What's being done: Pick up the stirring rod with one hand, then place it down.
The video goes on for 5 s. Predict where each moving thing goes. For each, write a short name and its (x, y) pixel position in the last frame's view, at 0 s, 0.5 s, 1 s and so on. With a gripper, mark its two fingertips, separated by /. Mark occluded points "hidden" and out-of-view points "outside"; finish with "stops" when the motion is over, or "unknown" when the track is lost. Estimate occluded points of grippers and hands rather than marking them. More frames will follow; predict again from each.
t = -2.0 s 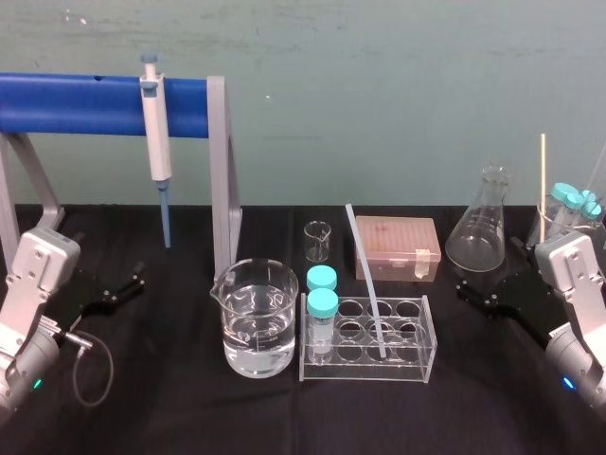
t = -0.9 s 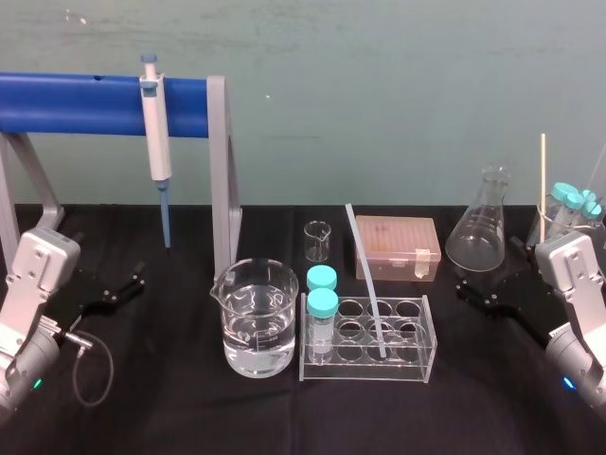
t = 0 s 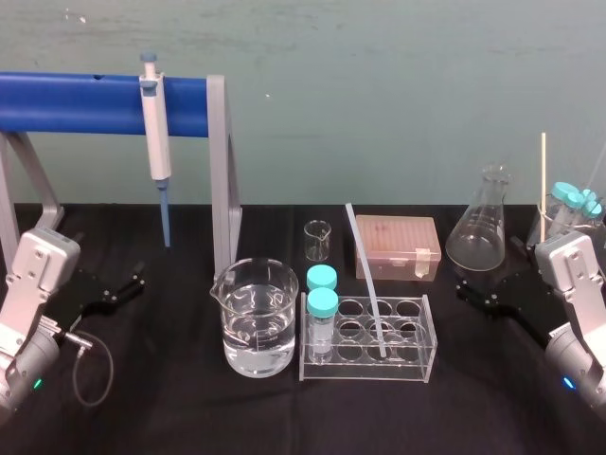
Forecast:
white stirring rod: (367, 282) (367, 282) (367, 282) (367, 282) (367, 282) (367, 282) (367, 282) (369, 280) (368, 272) (374, 261) (407, 212)
robot's right gripper: (456, 269)/(508, 242) (442, 230)/(492, 212) (361, 228)/(402, 210) (328, 238)/(367, 221) (322, 244)/(361, 227) (322, 248)/(361, 230) (327, 245)/(355, 232) (338, 241)/(348, 237) (342, 236)/(345, 234) (352, 224)/(356, 221) (372, 186)/(376, 183)

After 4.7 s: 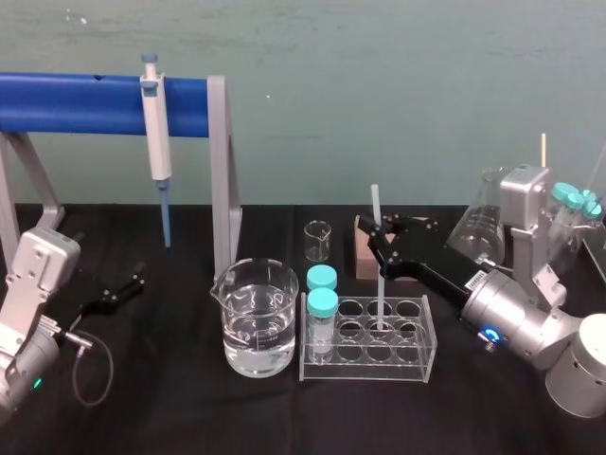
white stirring rod: (380, 257) (426, 182) (450, 157) (457, 165) (455, 167) (453, 170) (451, 172) (449, 173) stops
robot's right gripper: (359, 218)/(363, 215) (404, 133)/(408, 130) (446, 112)/(451, 110) (443, 120)/(447, 118) (440, 123)/(444, 121) (439, 125)/(443, 123) (437, 128)/(441, 126) (435, 129)/(439, 127) stops

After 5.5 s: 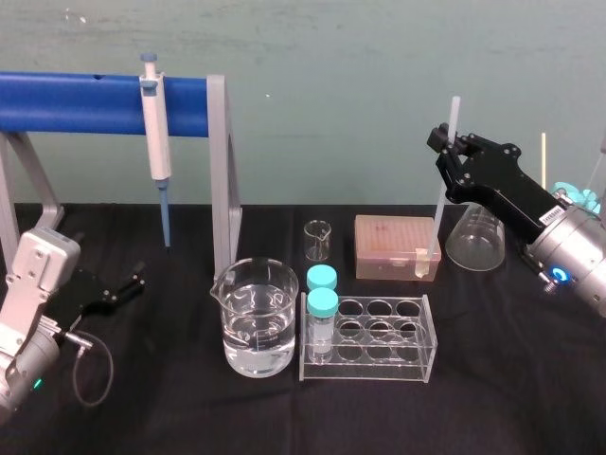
white stirring rod: (445, 177) (429, 190) (404, 220) (388, 243) (384, 251) (381, 260) (377, 274) stops
robot's right gripper: (430, 133)/(434, 131) (420, 141)/(424, 139) (379, 184)/(382, 181) (367, 210)/(370, 207) (366, 211)/(369, 208) (360, 225)/(363, 222) (357, 239)/(361, 236) (359, 239)/(362, 236) (355, 240)/(362, 233) (344, 246)/(368, 225) (339, 252)/(375, 221)

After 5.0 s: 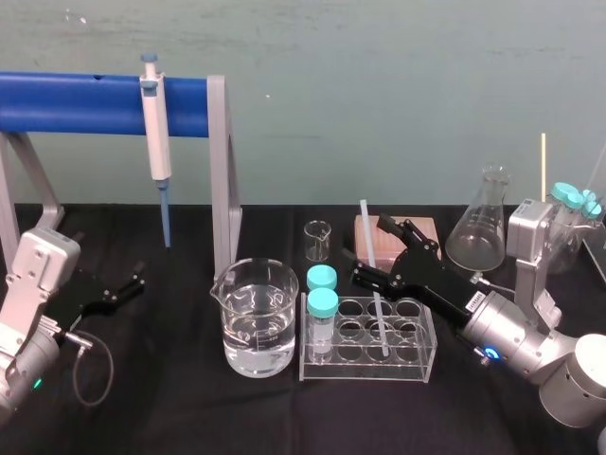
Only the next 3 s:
robot's right gripper: (339, 252)/(375, 221) (365, 220)/(406, 193) (441, 230)/(491, 217) (441, 250)/(491, 237) stops

